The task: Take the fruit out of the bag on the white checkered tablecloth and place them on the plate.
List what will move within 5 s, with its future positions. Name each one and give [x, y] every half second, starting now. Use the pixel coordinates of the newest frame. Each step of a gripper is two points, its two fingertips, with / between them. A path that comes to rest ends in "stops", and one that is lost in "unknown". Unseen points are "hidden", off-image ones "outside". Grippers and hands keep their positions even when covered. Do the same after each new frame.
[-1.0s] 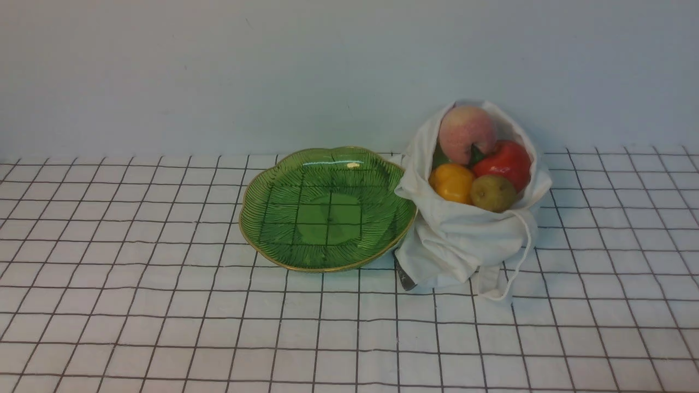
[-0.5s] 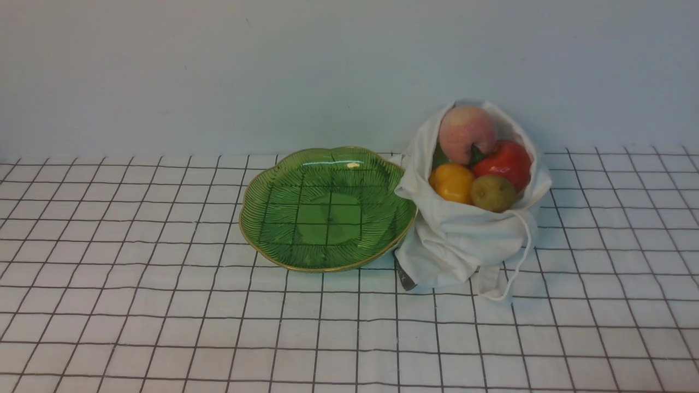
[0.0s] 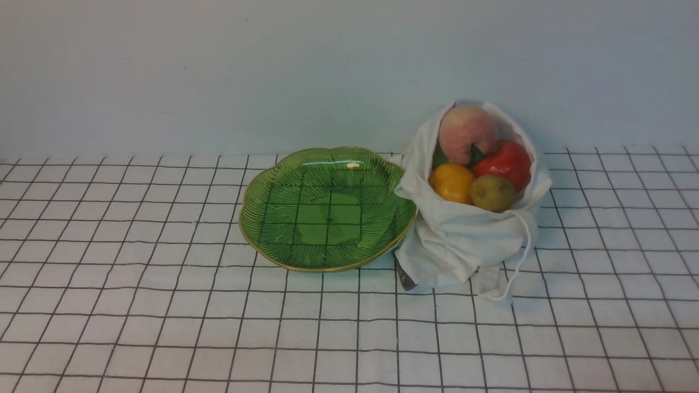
robot's right gripper: outside outside outside outside [668, 280]/[674, 281] [540, 169]/[580, 163] [480, 189]/[521, 182] [472, 196]/[510, 192] [475, 166]/[512, 160] [332, 163]/[369, 154] [328, 184]/[371, 166]

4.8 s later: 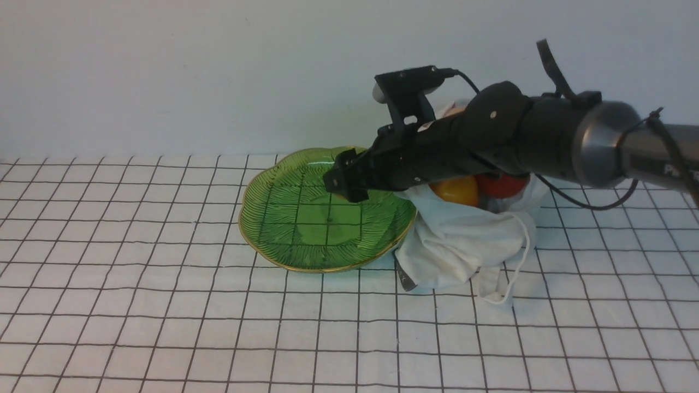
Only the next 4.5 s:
brown kiwi: hidden [312, 183] [315, 192] [288, 184] [307, 189] stops
robot's right gripper: [330, 182]/[367, 169] [329, 187]/[370, 165] [486, 21]/[492, 18] outside outside outside outside outside stops

